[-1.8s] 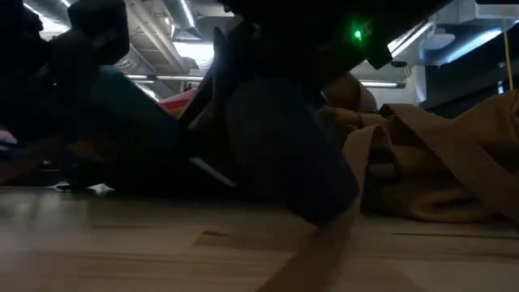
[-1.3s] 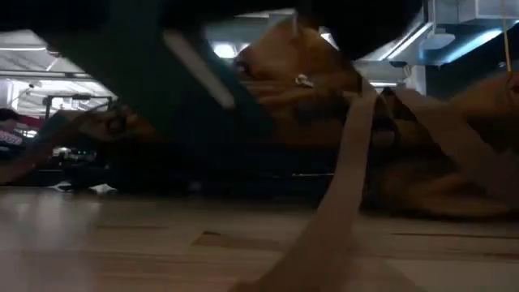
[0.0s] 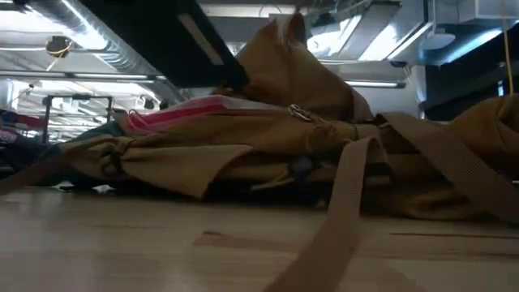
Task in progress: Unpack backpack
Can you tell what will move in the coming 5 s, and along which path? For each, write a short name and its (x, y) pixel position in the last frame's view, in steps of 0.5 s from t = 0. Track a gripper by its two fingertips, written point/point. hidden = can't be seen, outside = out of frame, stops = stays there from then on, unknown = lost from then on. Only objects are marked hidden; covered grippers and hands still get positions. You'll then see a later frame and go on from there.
teal pouch with grey stripe: (158, 28) (175, 38) (183, 52) (200, 53) (234, 52) (251, 56) (251, 64) (254, 69) (247, 71) stops
left gripper: outside (161, 18)/(169, 6) (171, 34)/(179, 21) (189, 33)/(197, 20) (230, 40)/(235, 28) (247, 49)/(251, 37) (237, 58)/(244, 44) (235, 56)/(243, 43) (217, 60)/(227, 48) (215, 69)/(225, 55) (214, 69)/(223, 55)
right gripper: (288, 2)/(302, 2) (275, 39)/(296, 33) (276, 60)/(294, 55) (281, 26)/(296, 24) outside outside outside outside outside outside outside

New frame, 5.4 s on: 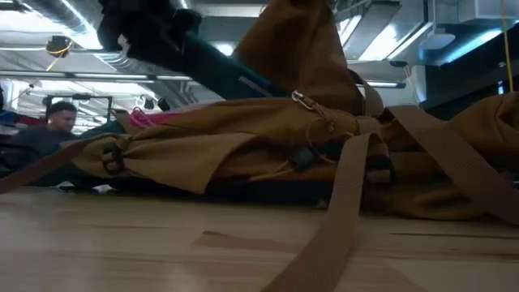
teal pouch with grey stripe: (241, 81) (233, 95) (215, 127) hidden hidden hidden hidden hidden hidden hidden hidden
left gripper: (203, 76)/(212, 62) (180, 84)/(197, 68) (164, 97)/(182, 87) (214, 105)/(238, 67) (264, 114)/(295, 47) (288, 133)/(315, 67) (303, 134)/(324, 84) (314, 116)/(324, 94) (319, 109)/(322, 101) (290, 115)/(294, 109) (302, 115)/(309, 97)
right gripper: (296, 4)/(309, 4) (296, 7)/(309, 7) (296, 9)/(309, 9) (296, 10)/(309, 10) (296, 11)/(309, 11) (288, 7)/(301, 7) stops

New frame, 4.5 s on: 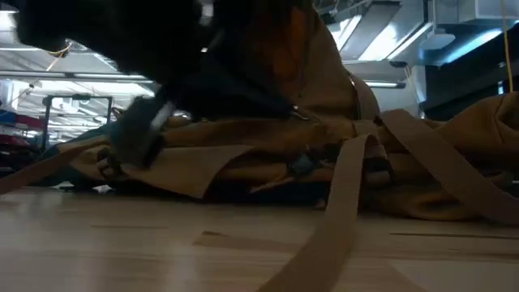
tan and teal backpack: (294, 144) (294, 144) (296, 145) (300, 147) (303, 148) (301, 146) (300, 145) (300, 144) (312, 145) (335, 147) (351, 149)
left gripper: (290, 115)/(294, 109) (302, 115)/(309, 97) (309, 121)/(315, 102) (312, 130)/(317, 118) (314, 134)/(318, 126) (317, 113)/(321, 101) (322, 103)/(326, 88) (320, 97)/(323, 84) (305, 102)/(309, 92) (270, 109)/(273, 99) (245, 118)/(251, 105)
right gripper: (285, 6)/(298, 6) (285, 5)/(298, 5) outside outside outside outside (331, 122)/(345, 122) (320, 132)/(333, 136) (340, 147)/(353, 153) (379, 153)/(392, 159) (406, 154)/(419, 160)

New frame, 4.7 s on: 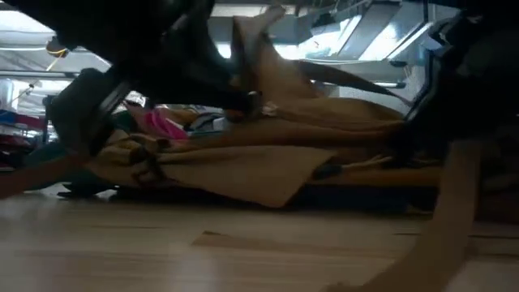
tan and teal backpack: (345, 148) (355, 149) (365, 149) (373, 149) (371, 149) (370, 149) (370, 149) (370, 152) (363, 153) (353, 153) (366, 146)
left gripper: (251, 110)/(255, 101) (240, 123)/(249, 108) (229, 136)/(244, 114) (226, 147)/(244, 122) (251, 152)/(265, 130) (276, 157)/(287, 138) (280, 150)/(288, 137) (281, 139)/(288, 127) (294, 99)/(302, 84) (274, 67)/(281, 50) (224, 45)/(231, 30)
right gripper: (392, 154)/(405, 160) (416, 154)/(429, 160) (439, 154)/(452, 160) (457, 154)/(470, 161) (456, 154)/(469, 161) (455, 154)/(468, 161) (449, 144)/(464, 156) (379, 96)/(393, 110) (312, 100)/(324, 107) (302, 117)/(316, 122) (365, 117)/(378, 124)

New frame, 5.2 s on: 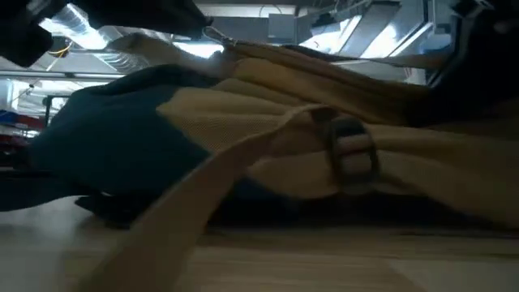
tan and teal backpack: (377, 142) (372, 139) (366, 137) (364, 135) (362, 135) (361, 134) (356, 133) (351, 131) (347, 132) stops
left gripper: (202, 36)/(209, 22) (195, 44)/(203, 30) (188, 52)/(197, 38) (174, 48)/(184, 36) (166, 43)/(177, 30) (166, 35)/(177, 22) (166, 22)/(177, 10) (165, 14)/(176, 1) (161, 21)/(172, 6) (159, 26)/(169, 11) (156, 31)/(166, 16)
right gripper: (403, 118)/(416, 125) outside outside outside (176, 24)/(187, 25) (173, 25)/(184, 25) (173, 29)/(186, 30) (169, 34)/(183, 39) (158, 39)/(172, 54) (156, 37)/(170, 52) (154, 36)/(168, 49)

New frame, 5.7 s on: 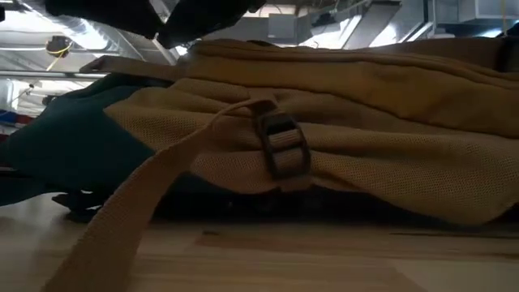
left gripper: (152, 39)/(165, 25) (155, 44)/(166, 30) (157, 49)/(167, 35) (158, 54)/(167, 38) (159, 51)/(167, 35) (160, 48)/(168, 32) (157, 45)/(166, 28) (151, 32)/(167, 19) (147, 28)/(164, 17) (143, 35)/(158, 23) (149, 38)/(164, 26)

